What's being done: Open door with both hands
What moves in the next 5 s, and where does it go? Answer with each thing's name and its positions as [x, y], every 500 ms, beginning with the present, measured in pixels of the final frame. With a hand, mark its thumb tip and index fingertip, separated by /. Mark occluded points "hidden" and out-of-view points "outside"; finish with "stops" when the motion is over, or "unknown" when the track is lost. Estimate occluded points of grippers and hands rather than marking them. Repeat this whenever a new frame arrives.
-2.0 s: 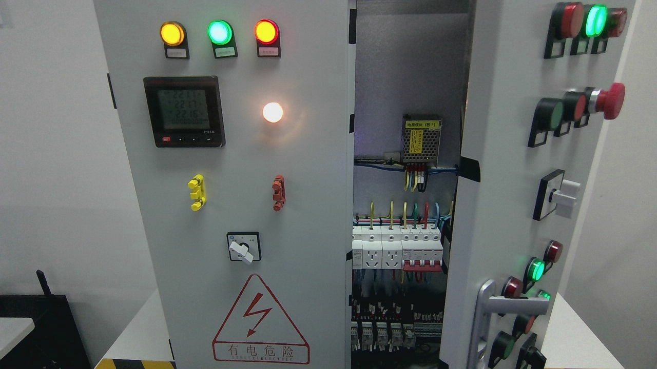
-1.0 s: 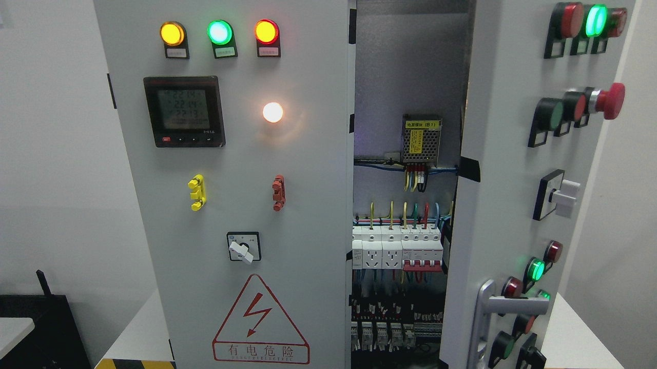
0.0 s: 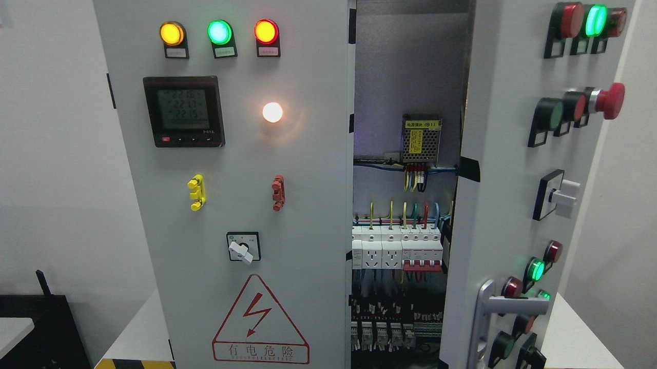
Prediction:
left hand: outside outside outside outside outside outside [23, 166]/[81, 151] [100, 144]/[184, 141] [191, 137]/[284, 166] [259, 142]/[345, 177] [319, 139]/[405, 180]

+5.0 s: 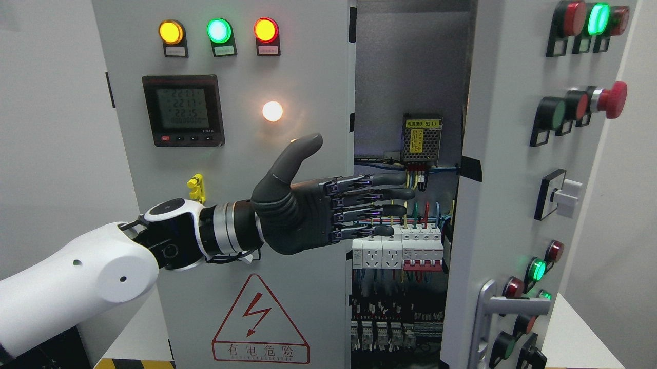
grey cabinet door with handle and buttons: [535, 179] [535, 179] [541, 179] [573, 183] [601, 193] [614, 203] [618, 209] stops
left hand: [319, 138]/[406, 179] [358, 131]/[450, 177] [406, 134]/[487, 185] [463, 138]/[540, 191] [538, 140]/[605, 196] [624, 150]/[654, 205] [656, 162]/[656, 217] [656, 168]/[656, 221] [655, 173]/[656, 226] [653, 178]/[656, 232] [465, 241]/[533, 285]

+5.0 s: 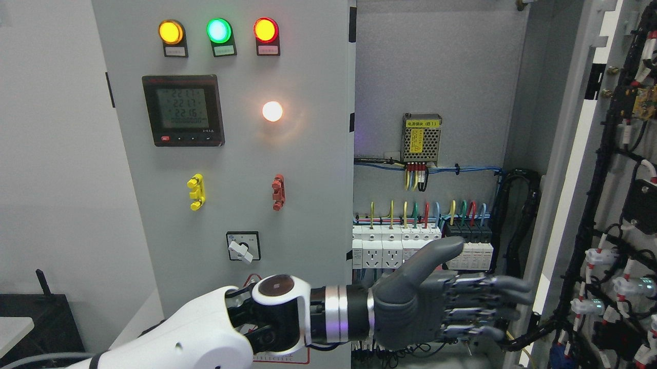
left hand: [462, 242]/[531, 286] [315, 328]/[376, 349] outside outside outside outside outside outside outside outside outside

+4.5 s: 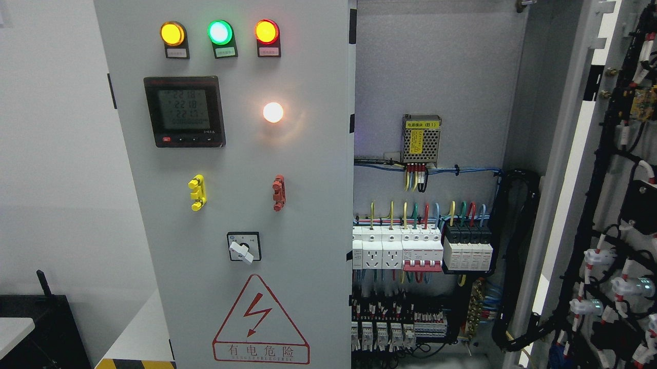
right hand: outside outside outside outside outside outside outside outside outside [397, 366]/[386, 339] [389, 338]/[377, 313]

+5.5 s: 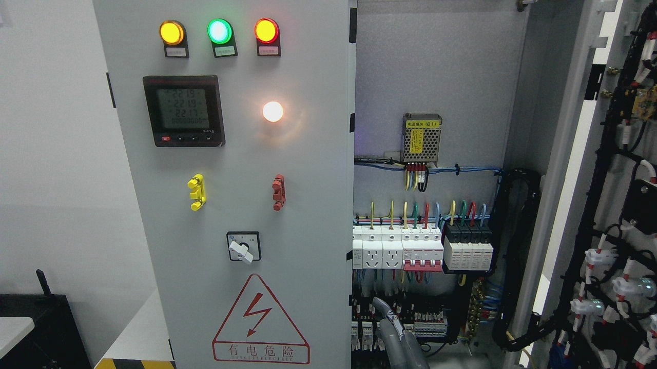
right hand: [384, 322]/[374, 299] [380, 311]/[371, 291] [377, 303]/[368, 285] [373, 299]/[361, 283] [370, 296]/[360, 280] [368, 293]/[356, 278] [364, 292]/[353, 279] [363, 289]/[350, 277] stops

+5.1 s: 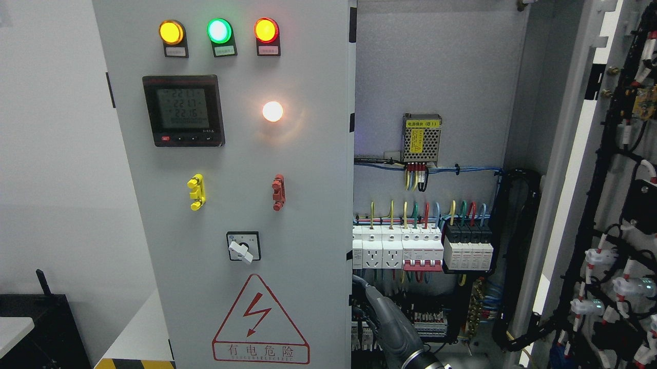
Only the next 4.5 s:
right hand: [369, 288]/[349, 276] [366, 288]/[347, 276] [363, 288]/[345, 277] [360, 288]/[344, 278] [358, 286]/[342, 277] [356, 284]/[341, 276] [355, 285]/[340, 278] [356, 288]/[341, 282] [359, 293]/[342, 288] [356, 300]/[341, 295]

